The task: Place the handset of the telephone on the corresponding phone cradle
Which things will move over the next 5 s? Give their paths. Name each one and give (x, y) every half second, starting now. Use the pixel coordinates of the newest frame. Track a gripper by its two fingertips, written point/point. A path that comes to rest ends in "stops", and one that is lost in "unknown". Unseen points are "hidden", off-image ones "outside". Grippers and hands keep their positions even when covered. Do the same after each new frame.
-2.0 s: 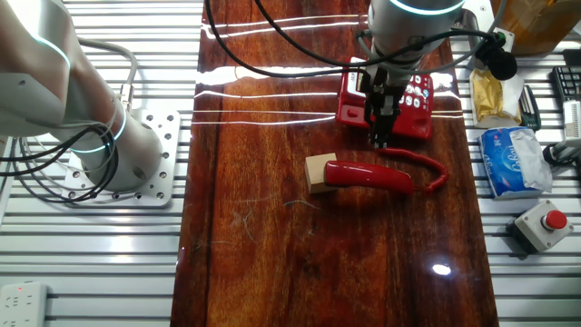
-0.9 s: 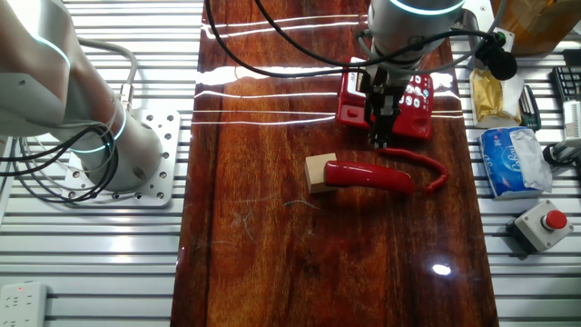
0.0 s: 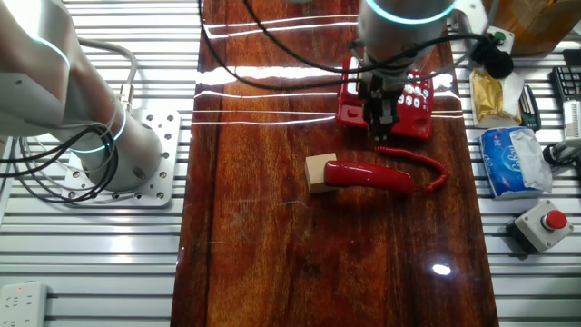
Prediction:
black robot gripper: (380, 141)/(372, 130) (379, 127)/(369, 117) (383, 139)/(375, 129) (394, 160)/(387, 147) (392, 189)/(387, 171) (395, 198)/(390, 178) (401, 201)/(395, 179) (402, 199)/(396, 178) (403, 197)/(398, 177) (394, 203)/(392, 180) (389, 206)/(389, 182)

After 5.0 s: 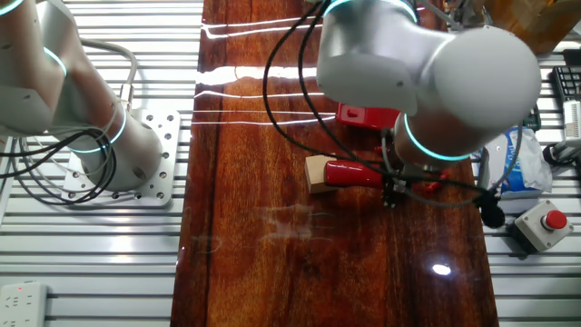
black robot gripper: (389, 206)/(389, 182) (393, 206)/(392, 181) (397, 204)/(395, 180) (395, 203)/(394, 179) (391, 203)/(391, 178) (390, 204)/(390, 179) (390, 201)/(390, 178) (390, 199)/(390, 178) (389, 198)/(390, 177) (389, 196)/(389, 175) (393, 193)/(393, 173)

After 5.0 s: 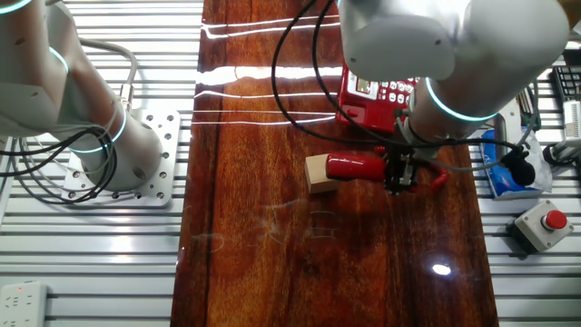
red telephone handset: (371, 170) (379, 159) (384, 148) (391, 134) (397, 123) (395, 116) (396, 110) (398, 105) (395, 107) (393, 109) (391, 110)
black robot gripper: (393, 193)/(393, 173) (397, 183)/(398, 163) (401, 171)/(403, 151) (407, 157)/(409, 137) (412, 145)/(414, 126) (412, 136)/(413, 118) (413, 129)/(415, 112) (414, 124)/(416, 107) (412, 125)/(413, 109) (408, 127)/(410, 110) (405, 128)/(407, 112)

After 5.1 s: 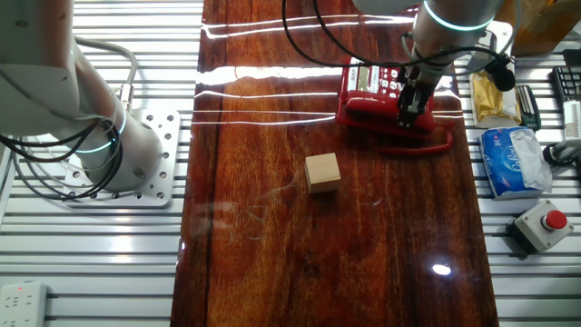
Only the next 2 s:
black robot gripper: (404, 128)/(406, 112) (398, 129)/(400, 113) (395, 133)/(396, 114) (395, 137)/(396, 114) (398, 136)/(398, 113)

